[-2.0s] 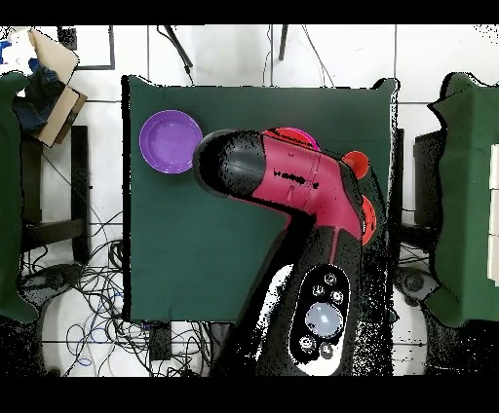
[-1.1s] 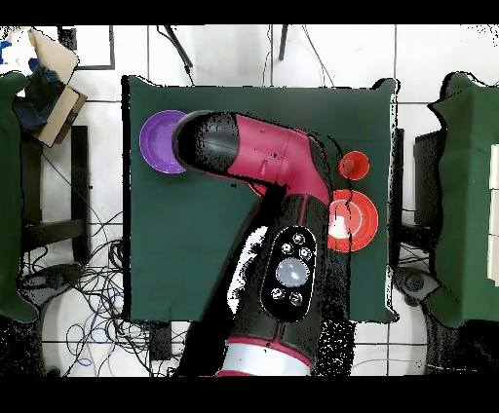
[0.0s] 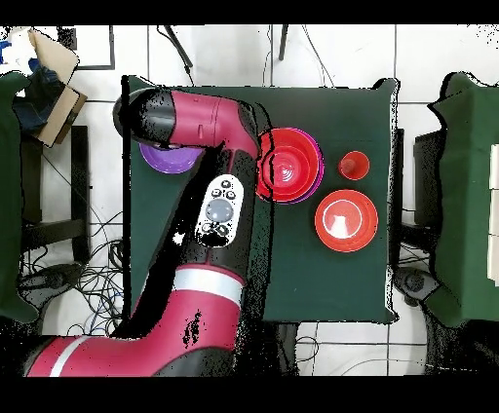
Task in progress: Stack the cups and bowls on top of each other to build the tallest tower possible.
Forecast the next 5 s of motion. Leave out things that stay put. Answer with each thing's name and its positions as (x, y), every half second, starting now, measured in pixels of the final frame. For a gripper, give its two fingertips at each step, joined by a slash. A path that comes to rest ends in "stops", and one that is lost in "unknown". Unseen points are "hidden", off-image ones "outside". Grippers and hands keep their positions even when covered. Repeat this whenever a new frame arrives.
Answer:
purple bowl: (171, 142) (171, 142) (171, 142) (167, 149) (162, 155) stops
gripper: (191, 111)/(206, 118) (193, 111)/(208, 117) (202, 117)/(216, 122) (194, 120)/(208, 126) (182, 126)/(195, 132) (179, 120)/(192, 127) (182, 114)/(197, 120) (186, 110)/(200, 117) (192, 122)/(206, 129) (190, 135)/(203, 142) (183, 146)/(196, 153)

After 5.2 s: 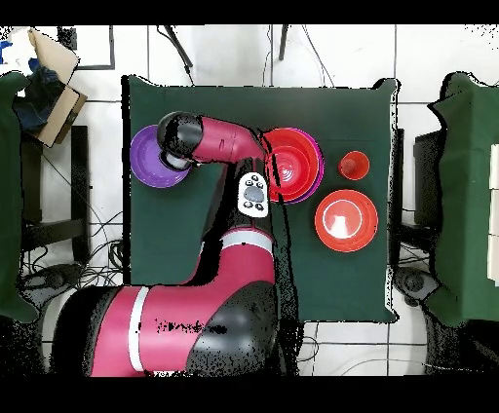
purple bowl: (161, 157) (161, 157) (161, 157) (161, 157) (161, 156) (158, 150) (157, 139) (144, 129) (132, 110) (164, 88) (219, 98)
gripper: (183, 151)/(196, 158) (187, 156)/(200, 162) (181, 158)/(194, 164) (175, 161)/(188, 167) (177, 161)/(188, 166) (180, 156)/(182, 157) (175, 148)/(175, 148) (164, 140)/(164, 140) (159, 122)/(159, 122) (193, 103)/(193, 103) (260, 132)/(260, 132)

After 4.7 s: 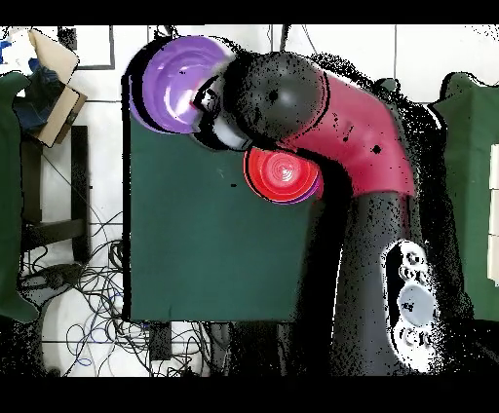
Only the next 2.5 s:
purple bowl: (187, 84) (241, 107) (254, 116) (242, 129) (249, 143) (256, 159)
gripper: (222, 111)/(222, 111) (274, 139)/(274, 139) (280, 142)/(280, 142) (268, 153)/(268, 153) (275, 166)/(275, 166) (280, 177)/(280, 177)

